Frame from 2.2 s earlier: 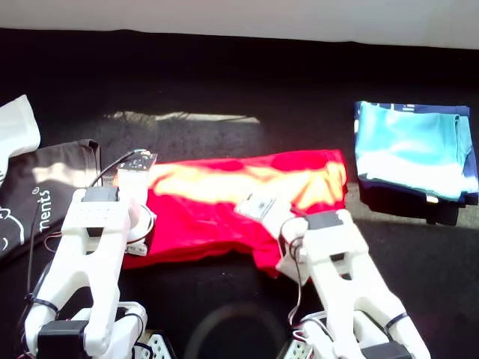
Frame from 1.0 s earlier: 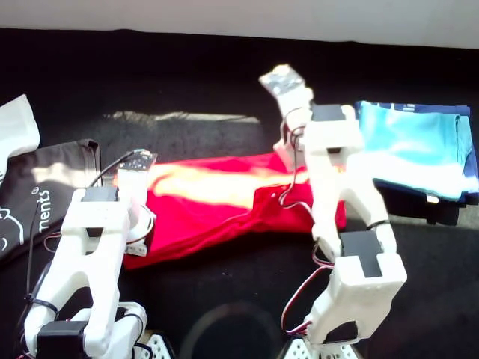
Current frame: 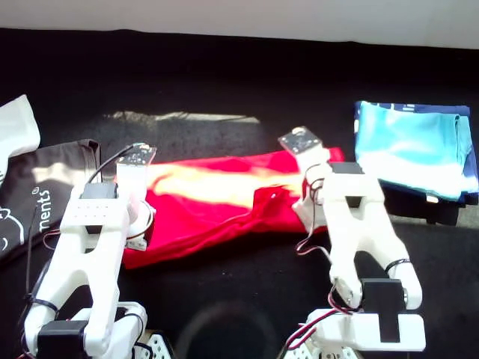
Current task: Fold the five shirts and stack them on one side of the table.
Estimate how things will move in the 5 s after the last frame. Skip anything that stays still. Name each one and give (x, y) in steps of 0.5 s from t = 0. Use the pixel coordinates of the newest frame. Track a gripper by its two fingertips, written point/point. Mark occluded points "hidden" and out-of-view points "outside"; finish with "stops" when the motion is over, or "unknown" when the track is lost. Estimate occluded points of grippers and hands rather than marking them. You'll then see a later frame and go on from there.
red shirt: (228, 202) (227, 197) (227, 198) (227, 199) (227, 199) (227, 200) (227, 200) (227, 200) (223, 202) (202, 205) (221, 202)
left gripper: (139, 245)/(132, 243) (139, 245)/(132, 243) (139, 245)/(132, 244) (138, 249)/(131, 248) (136, 242)/(122, 243) (134, 235)/(114, 239) (132, 228)/(105, 235) (138, 236)/(111, 235) (116, 230)/(109, 229) (99, 222)/(92, 220) (171, 204)/(165, 200)
right gripper: (312, 228)/(323, 223) (320, 197)/(328, 194) (306, 188)/(320, 183) (272, 214)/(287, 207) (292, 226)/(311, 223) (312, 238)/(334, 239) (332, 251)/(357, 255) (329, 266)/(351, 270) (339, 277)/(358, 282) (342, 287)/(358, 292) (344, 287)/(359, 293)

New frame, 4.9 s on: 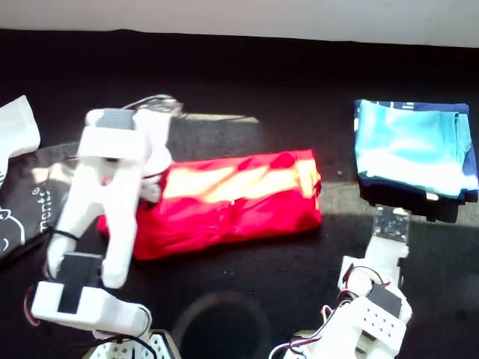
red shirt: (214, 203) (247, 200) (256, 196) (263, 195) (264, 199) (266, 202) stops
left gripper: (153, 203)/(147, 200) (241, 204)/(236, 200) (275, 205)/(270, 200) (303, 206)/(298, 200) (289, 207)/(279, 195) (275, 208)/(260, 190) (287, 204)/(270, 191) (282, 208)/(271, 197) (283, 205)/(276, 198) (299, 219)/(294, 213) (316, 246)/(311, 239)
right gripper: (343, 286)/(358, 292) (347, 287)/(362, 295) (373, 280)/(389, 289) (368, 295)/(383, 304) (366, 293)/(381, 302) stops

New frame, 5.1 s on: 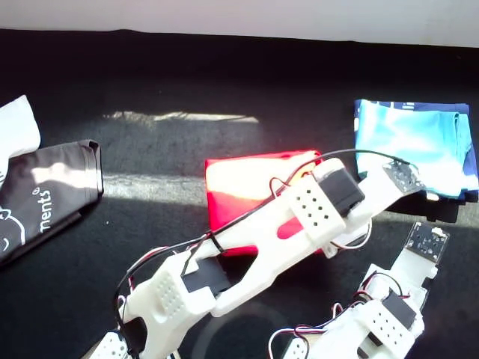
left gripper: (320, 251)/(314, 245) (276, 171)/(263, 160) (257, 171)/(245, 162) (238, 170)/(227, 163) (219, 169)/(209, 165) (219, 169)/(209, 165) (219, 169)/(209, 165) (213, 168)/(203, 164) (201, 164)/(192, 160) (186, 161)/(177, 157) (164, 164)/(155, 161)
right gripper: (364, 292)/(379, 301) (364, 292)/(379, 301) (364, 291)/(380, 300) (364, 290)/(380, 299) (364, 289)/(381, 298) (338, 236)/(366, 240) (316, 195)/(345, 196) (318, 175)/(343, 177) (313, 162)/(335, 162) stops

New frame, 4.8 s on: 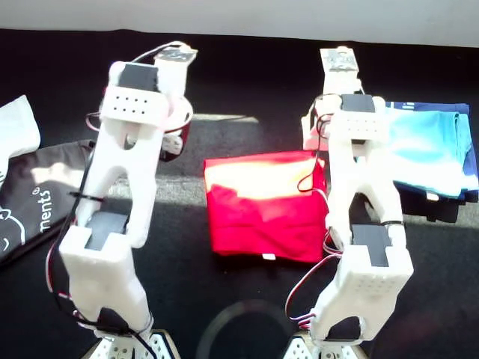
red shirt: (267, 206) (267, 206) (267, 204) (267, 194) (266, 198) (266, 198) (266, 198) (266, 198) (266, 199) (279, 188) (369, 120)
left gripper: (171, 161)/(161, 158) (155, 168)/(145, 166) (149, 171)/(139, 170) (149, 171)/(139, 170) (148, 174)/(138, 172) (148, 174)/(138, 172) (140, 174)/(130, 173) (136, 174)/(127, 173) (136, 174)/(127, 173) (130, 175)/(121, 174) (130, 175)/(121, 174)
right gripper: (314, 157)/(335, 157) (312, 168)/(328, 167) (310, 168)/(319, 166) (311, 141)/(320, 140) (308, 145)/(323, 144) (310, 158)/(331, 156) (301, 181)/(330, 181) (293, 198)/(328, 197) (298, 200)/(314, 197) (311, 183)/(319, 182) (375, 133)/(382, 135)

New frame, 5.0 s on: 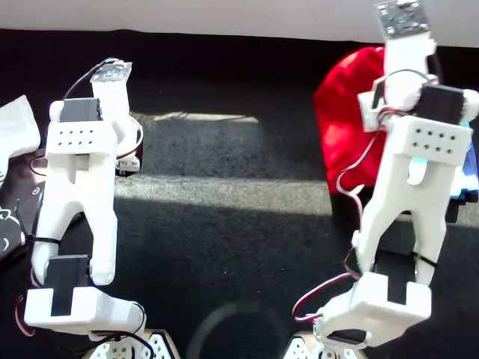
red shirt: (369, 120) (407, 141) (412, 140) (415, 144) (417, 148) (419, 152) stops
left gripper: (130, 175)/(121, 174) (130, 175)/(121, 174) (130, 175)/(121, 174) (113, 178)/(103, 178) (96, 180)/(86, 182) (79, 183)/(68, 185) (32, 199)/(21, 205) outside outside outside outside
right gripper: (375, 133)/(382, 135) (427, 145)/(434, 148) (437, 142)/(445, 146) (437, 140)/(448, 145) (438, 137)/(451, 143) (438, 135)/(454, 142) (444, 135)/(462, 144) (429, 121)/(452, 131) (423, 115)/(447, 125) (416, 147)/(441, 157) (379, 227)/(404, 237)

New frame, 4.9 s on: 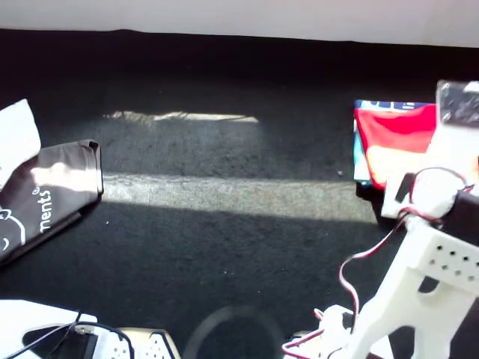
white shirt: (15, 138) (15, 140) (18, 142) (91, 174) (157, 197) (195, 208) (205, 211) (205, 211) (204, 211) (182, 209) (178, 209)
left gripper: outside outside outside (185, 229)/(179, 224) (218, 238)/(212, 232) (225, 249)/(211, 239) (184, 260)/(164, 251) (153, 268)/(133, 263) (147, 267)/(136, 263) (115, 249)/(107, 247) (109, 248)/(102, 245)
right gripper: (391, 217)/(415, 228) (335, 268)/(358, 274) (326, 291)/(347, 295) (326, 291)/(347, 295) (326, 291)/(347, 295) (326, 291)/(347, 295) (326, 291)/(347, 295) (324, 291)/(344, 294) (320, 290)/(341, 293) (323, 281)/(347, 283) (248, 227)/(272, 215)

